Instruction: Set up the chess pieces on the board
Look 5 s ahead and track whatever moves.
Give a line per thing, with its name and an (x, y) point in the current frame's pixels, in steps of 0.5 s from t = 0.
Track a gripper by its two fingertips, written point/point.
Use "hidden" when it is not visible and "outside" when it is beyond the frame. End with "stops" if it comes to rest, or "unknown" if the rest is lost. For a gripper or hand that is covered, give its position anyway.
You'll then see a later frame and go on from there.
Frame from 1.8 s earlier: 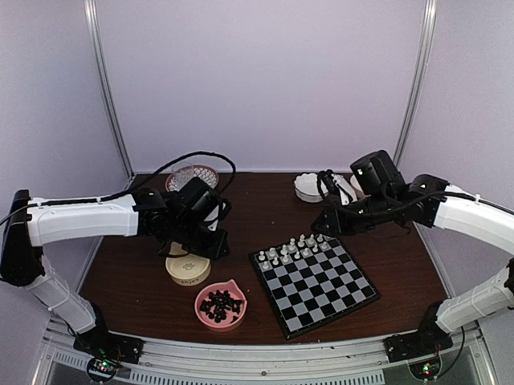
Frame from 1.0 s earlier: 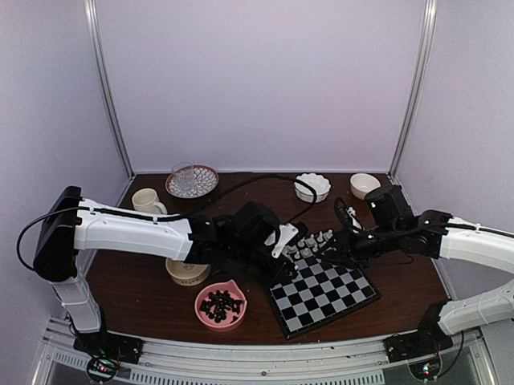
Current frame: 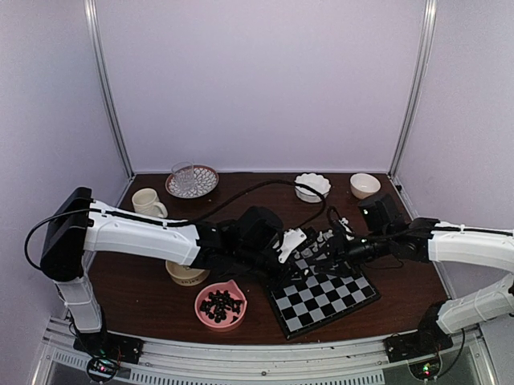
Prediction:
white chess pawn: (306, 272) (307, 272) (308, 272) (308, 272) hidden hidden (336, 260) hidden hidden hidden hidden
left gripper: (304, 275)/(307, 269) (305, 275)/(308, 270) (306, 276)/(309, 270) (307, 276)/(310, 270) (308, 277)/(311, 269) (308, 279)/(313, 269) (296, 276)/(302, 266) (270, 267)/(277, 257) (239, 257)/(247, 247) (210, 248)/(219, 238) (208, 249)/(216, 239)
right gripper: (314, 271)/(309, 261) (311, 272)/(307, 263) (310, 274)/(307, 265) (310, 274)/(307, 267) (310, 274)/(308, 270) (315, 275)/(314, 270) (338, 261)/(336, 256) (347, 249)/(346, 244) (340, 246)/(338, 240) (333, 244)/(331, 237) (333, 244)/(331, 237)

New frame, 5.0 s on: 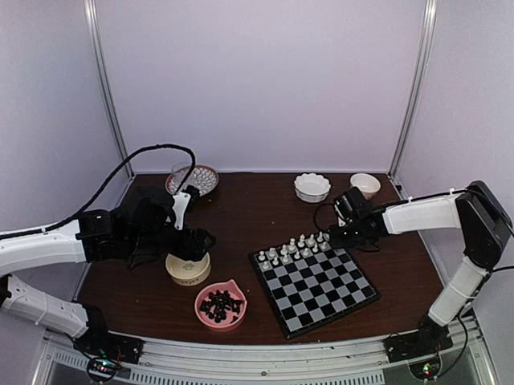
cream cat-ear bowl: (188, 263) (188, 263) (188, 263) (188, 263) (188, 263) (191, 262) (199, 259) (204, 257) stops
left gripper: (208, 249)/(216, 239) (207, 249)/(215, 238) (206, 248)/(214, 237) (191, 255)/(197, 246) (176, 263)/(178, 256) (169, 269)/(169, 262) (177, 271)/(177, 264) (171, 249)/(172, 237) (161, 231)/(162, 214) (144, 231)/(145, 214) (146, 238)/(147, 222)
right gripper: (333, 244)/(331, 237) (333, 245)/(330, 236) (333, 245)/(330, 235) (344, 239)/(340, 228) (354, 234)/(351, 221) (364, 230)/(361, 216) (375, 231)/(374, 215) (386, 222)/(384, 206) (392, 218)/(390, 202) (383, 226)/(381, 210) (382, 228)/(381, 213)

